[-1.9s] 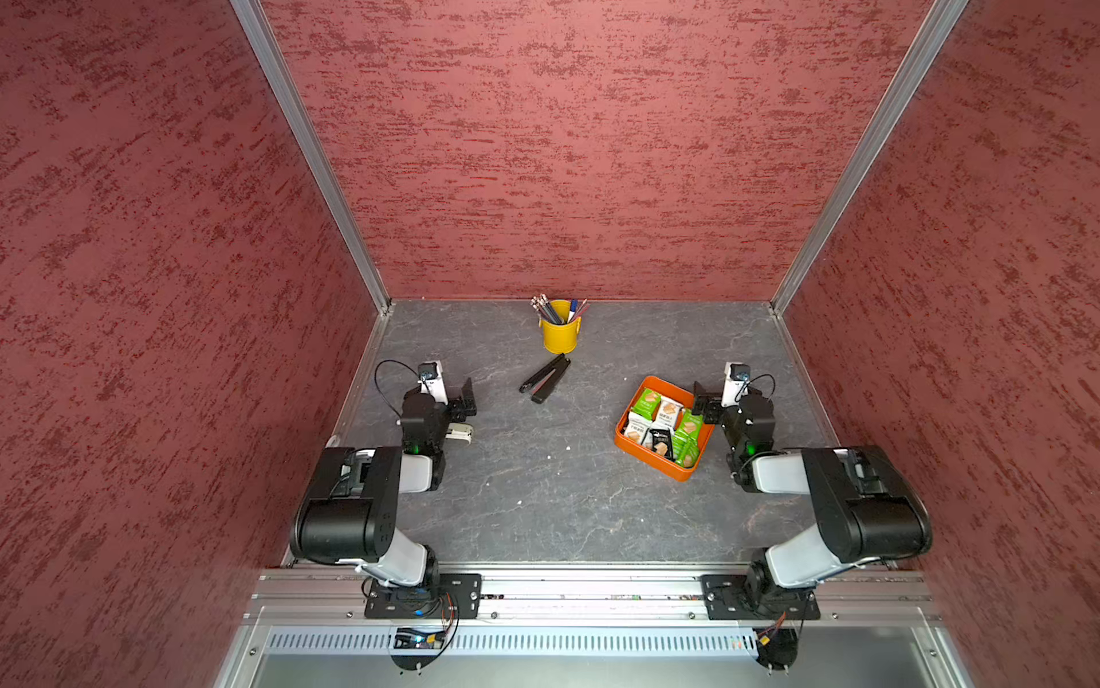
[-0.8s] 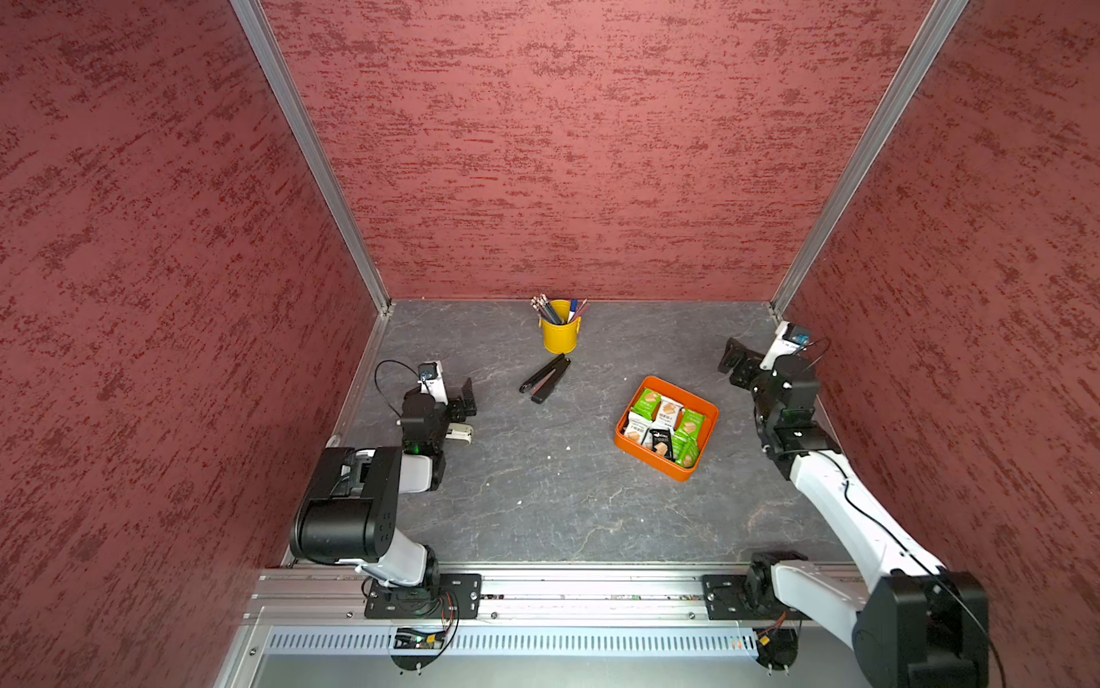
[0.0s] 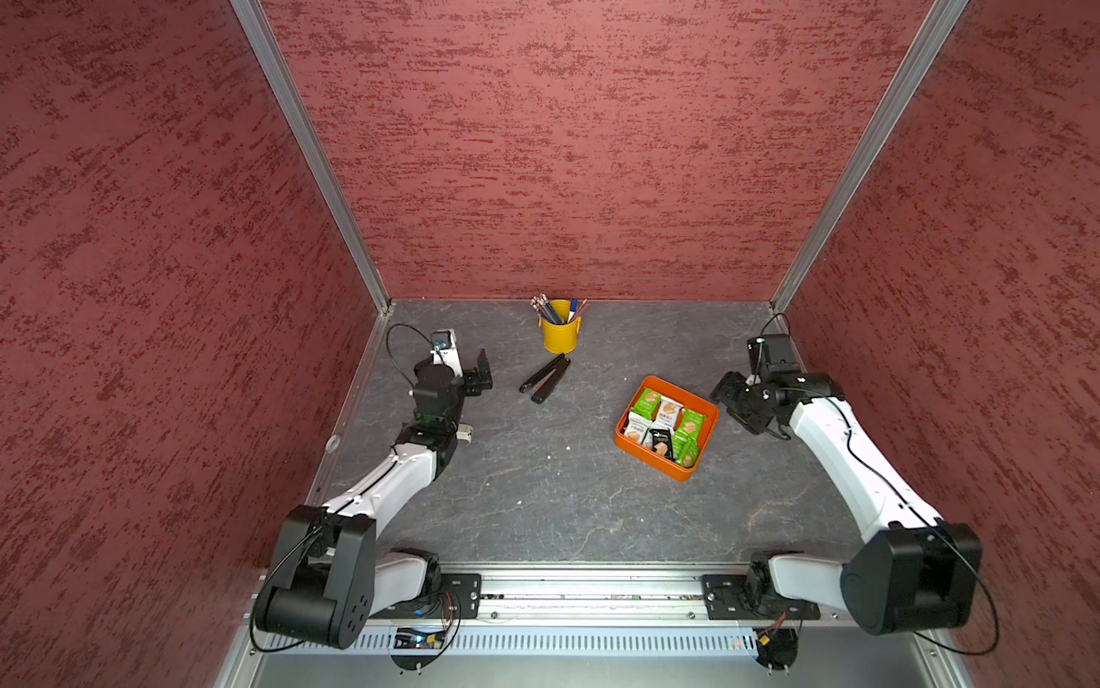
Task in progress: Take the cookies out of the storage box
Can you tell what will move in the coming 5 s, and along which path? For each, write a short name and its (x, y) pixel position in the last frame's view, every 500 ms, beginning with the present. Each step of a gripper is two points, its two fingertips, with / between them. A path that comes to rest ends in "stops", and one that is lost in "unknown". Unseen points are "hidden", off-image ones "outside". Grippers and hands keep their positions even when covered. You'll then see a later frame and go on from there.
orange storage box: (665, 427) (665, 427) (664, 426) (643, 422) (622, 424) (612, 440) stops
green cookie packet: (689, 425) (689, 425) (688, 424) (664, 414) (639, 411) (627, 425) stops
white cookie packet: (667, 415) (667, 415) (665, 414) (641, 408) (617, 410) (605, 426) stops
robot's left gripper: (439, 355)/(482, 352) (473, 390)/(507, 372) (477, 406)/(510, 386) (479, 408)/(512, 387) (487, 412)/(518, 390) (486, 422)/(518, 399) (489, 423)/(521, 401) (501, 422)/(532, 400) (502, 424)/(533, 402) (502, 428)/(533, 406) (500, 436)/(532, 413)
robot's right gripper: (711, 396)/(735, 415) (696, 428)/(714, 440) (697, 439)/(705, 444) (698, 430)/(700, 431) (658, 424)/(659, 424) (650, 435)/(651, 435) (641, 430)/(661, 430) (616, 404)/(640, 404) (618, 416)/(642, 414) stops

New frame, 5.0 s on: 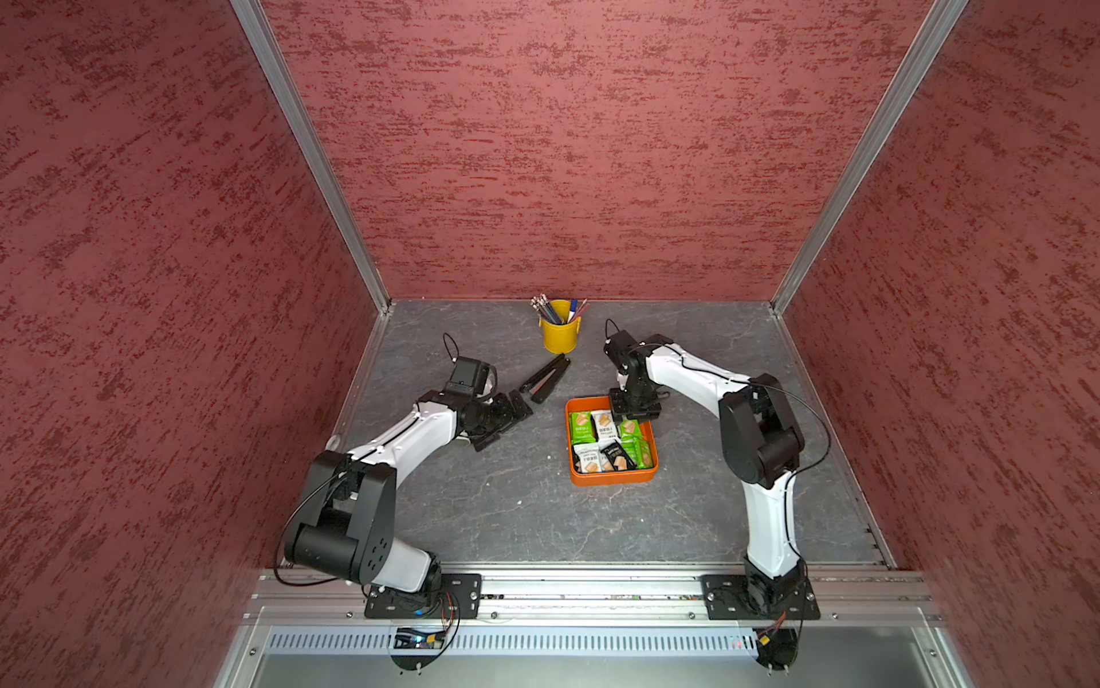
green cookie packet: (629, 427) (629, 427) (630, 418) (632, 399) (663, 384) (672, 386) (672, 389) hidden (672, 390) stops
robot's left gripper: (500, 436)/(532, 413) (499, 437)/(530, 414) (503, 435)/(535, 413) (532, 421)/(564, 402) (535, 424)/(568, 405) (533, 417)/(566, 397) (529, 420)/(563, 400) (528, 427)/(562, 407) (526, 438)/(559, 418) (519, 452)/(553, 431) (517, 451)/(550, 430)
robot's right gripper: (617, 423)/(639, 421) (619, 424)/(636, 423) (619, 415)/(636, 415) (622, 395)/(640, 394) (655, 378)/(671, 379) (668, 386)/(684, 387) (664, 386)/(686, 387) (666, 390)/(688, 392) (627, 413)/(646, 414) (619, 425)/(637, 426) (619, 424)/(641, 423)

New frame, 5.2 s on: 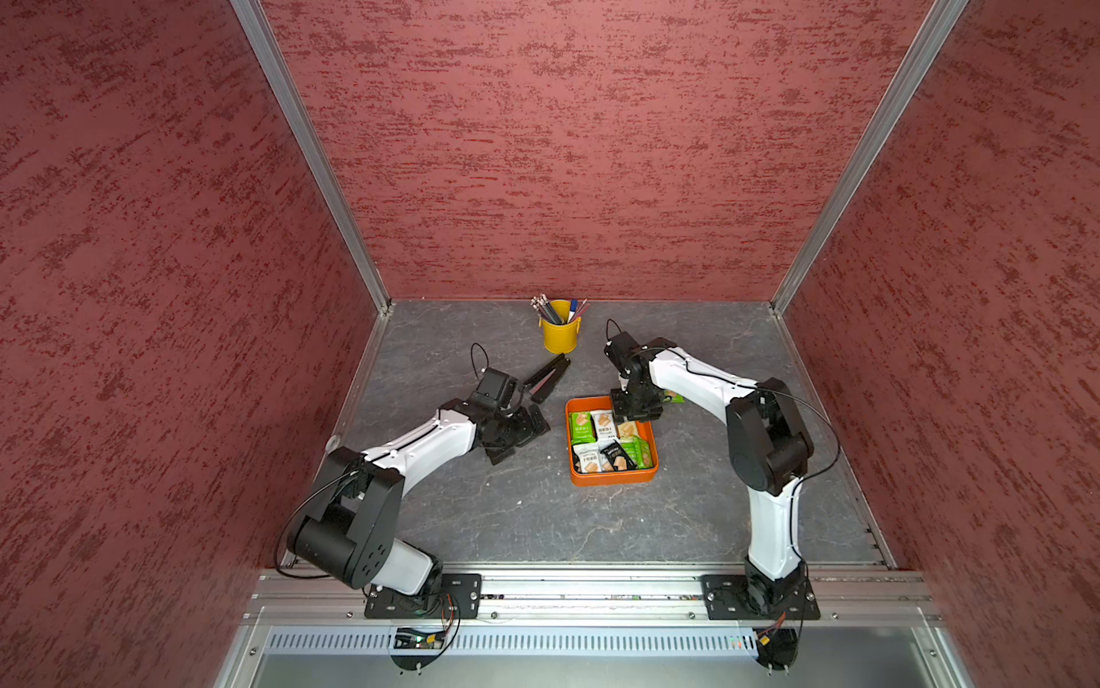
pale yellow cookie packet: (626, 425) (626, 427) (627, 428) (627, 425) (626, 420) (660, 396) (690, 384) (702, 388) (699, 390) (698, 390) hidden
robot's left gripper: (516, 451)/(549, 429) (515, 450)/(549, 428) (512, 451)/(545, 428) (512, 452)/(545, 430) (525, 444)/(559, 424) (537, 432)/(571, 413) (541, 426)/(574, 406) (541, 426)/(574, 405) (540, 430)/(573, 409) stops
robot's right gripper: (619, 422)/(641, 420) (618, 425)/(639, 423) (620, 426)/(637, 424) (620, 421)/(635, 420) (614, 414)/(630, 414) (641, 382)/(657, 381) (688, 377)/(704, 378) (693, 385)/(708, 387) (690, 383)/(711, 387) (678, 386)/(699, 393) (630, 414)/(652, 421)

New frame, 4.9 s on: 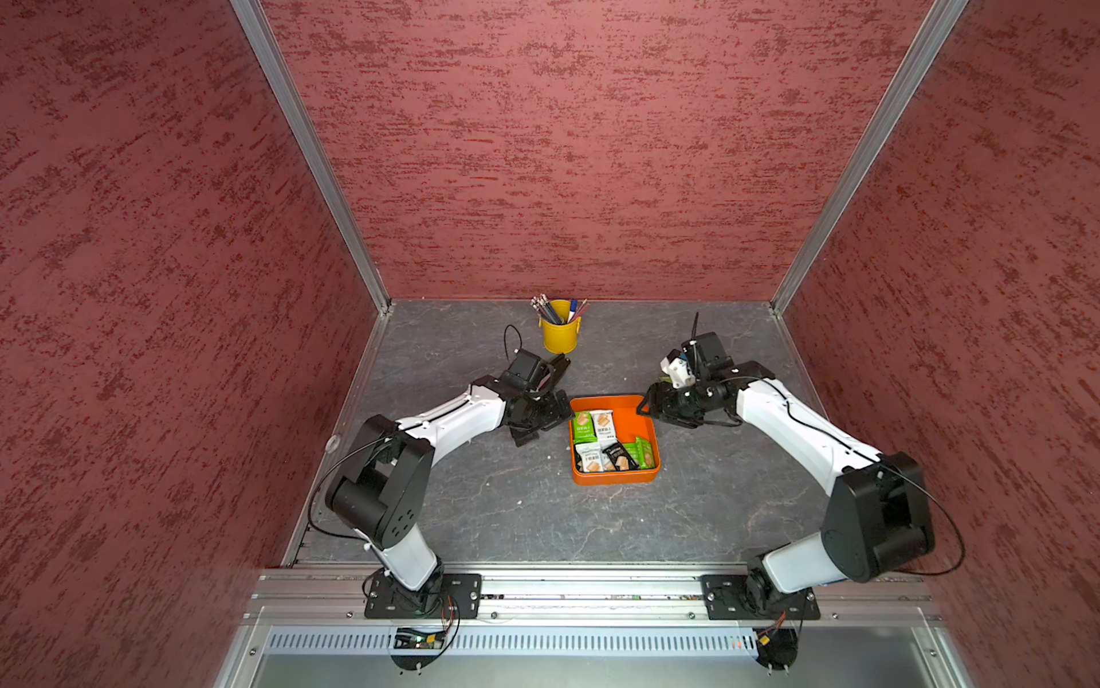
white cookie packet: (603, 425) (603, 425) (603, 425) (605, 428) (607, 430) (608, 430) (610, 430) (615, 430) (624, 418) (671, 398) (709, 394)
robot's left gripper: (540, 435)/(574, 417) (529, 438)/(563, 417) (511, 446)/(544, 422) (504, 449)/(536, 424) (503, 449)/(535, 424) (504, 448)/(535, 422) (504, 447)/(535, 421) (509, 446)/(541, 422) (527, 432)/(561, 412) (534, 422)/(567, 402) (542, 406)/(574, 385)
robot's right gripper: (638, 411)/(660, 418) (607, 428)/(630, 432) (595, 420)/(619, 421) (594, 425)/(618, 424) (599, 427)/(622, 425) (597, 427)/(620, 424) (600, 427)/(617, 424) (604, 425)/(621, 422) (614, 408)/(630, 406) (667, 384)/(683, 386) (708, 388)/(725, 392)

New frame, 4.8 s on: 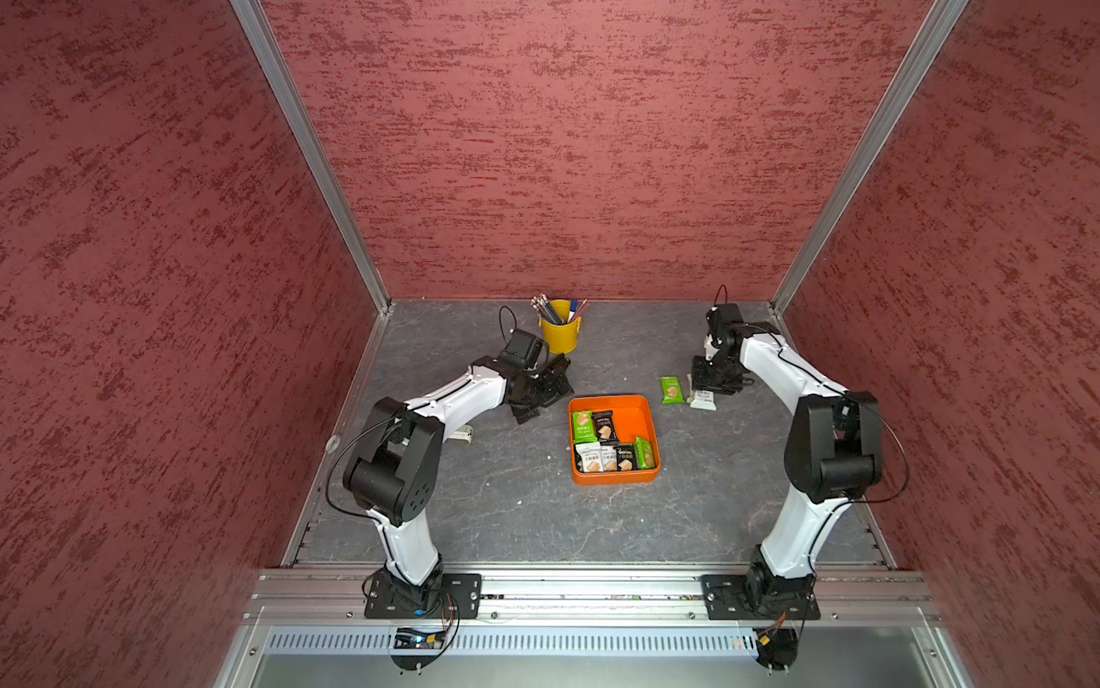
robot's left gripper: (540, 412)/(573, 392) (539, 406)/(571, 385) (538, 406)/(570, 384) (536, 413)/(568, 392) (533, 424)/(567, 405) (525, 432)/(561, 414) (523, 435)/(558, 417) stops
robot's right gripper: (696, 387)/(712, 390) (718, 384)/(734, 388) (717, 384)/(737, 389) (703, 376)/(723, 388) (639, 383)/(656, 391) (602, 408)/(620, 411) (599, 423)/(618, 424) (599, 426)/(619, 426) (597, 431)/(617, 429) (602, 430)/(624, 428) (607, 427)/(623, 425)

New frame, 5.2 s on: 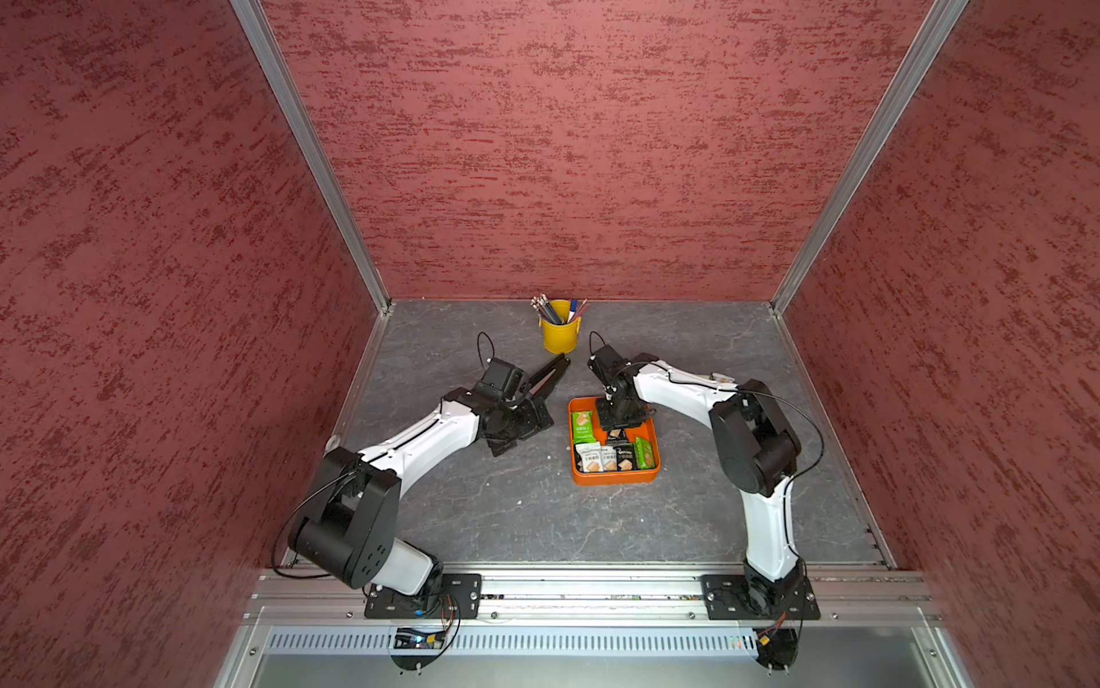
black cookie packet: (615, 430) (615, 425) (640, 423) (675, 431) (676, 434) (674, 432) (674, 432) hidden (674, 432) stops
robot's left gripper: (517, 443)/(552, 423) (525, 441)/(560, 422) (544, 426)/(579, 409) (552, 422)/(588, 406) (550, 423)/(587, 406) (549, 424)/(585, 408) (544, 432)/(579, 414) (540, 439)/(574, 420) stops
robot's right gripper: (606, 427)/(622, 426) (606, 419)/(622, 418) (629, 420)/(646, 420) (669, 424)/(686, 426) (667, 431)/(683, 432) (663, 427)/(686, 428) (652, 414)/(674, 416) (621, 458)/(647, 457) (615, 461)/(641, 459) stops

